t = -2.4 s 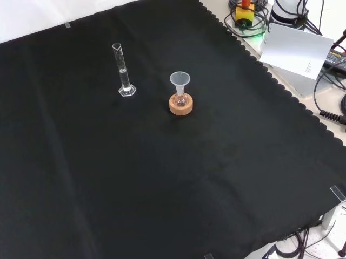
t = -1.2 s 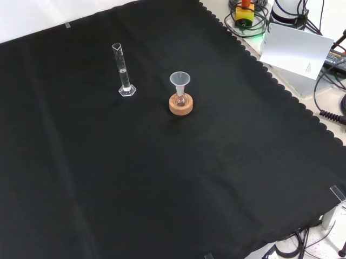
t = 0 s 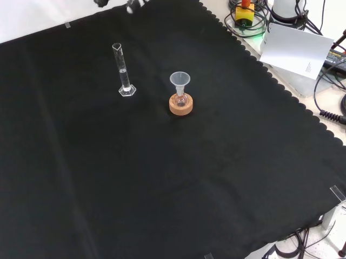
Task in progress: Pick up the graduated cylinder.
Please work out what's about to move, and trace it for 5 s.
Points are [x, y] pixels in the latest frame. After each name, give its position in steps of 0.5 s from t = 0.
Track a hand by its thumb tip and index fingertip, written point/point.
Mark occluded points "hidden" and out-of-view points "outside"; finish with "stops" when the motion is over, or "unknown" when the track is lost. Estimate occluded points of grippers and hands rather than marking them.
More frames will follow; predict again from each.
five-fingered robot hand: [130, 11]/[100, 5] [125, 4]/[96, 0] outside [128, 31]/[97, 25] [131, 37]/[100, 30] [135, 46]/[104, 39] [135, 52]/[104, 48] [135, 59]/[106, 57] [139, 65]/[110, 64] [135, 68]/[106, 67] [135, 71]/[105, 69]

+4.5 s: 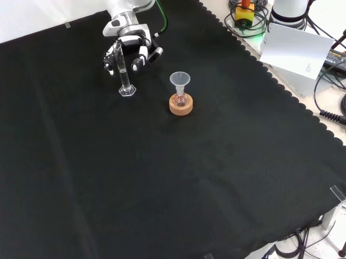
five-fingered robot hand: [135, 68]/[106, 67] [135, 71]/[105, 69] [134, 71]/[106, 70] [135, 71]/[108, 71] [135, 72]/[109, 72] [135, 73]/[110, 73] [135, 73]/[111, 73] [133, 72]/[112, 73] [130, 71]/[112, 72] [128, 70]/[112, 71] [128, 68]/[113, 69]

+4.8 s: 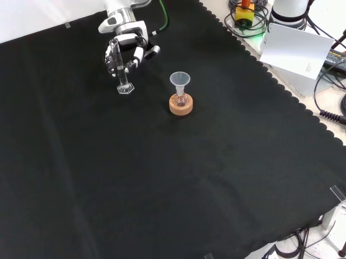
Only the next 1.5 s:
glass graduated cylinder: [121, 68] [123, 64] [125, 59] [126, 56]
five-fingered robot hand: [126, 70]/[112, 71] [129, 65]/[113, 66] [132, 61]/[115, 61] [134, 58]/[116, 57]

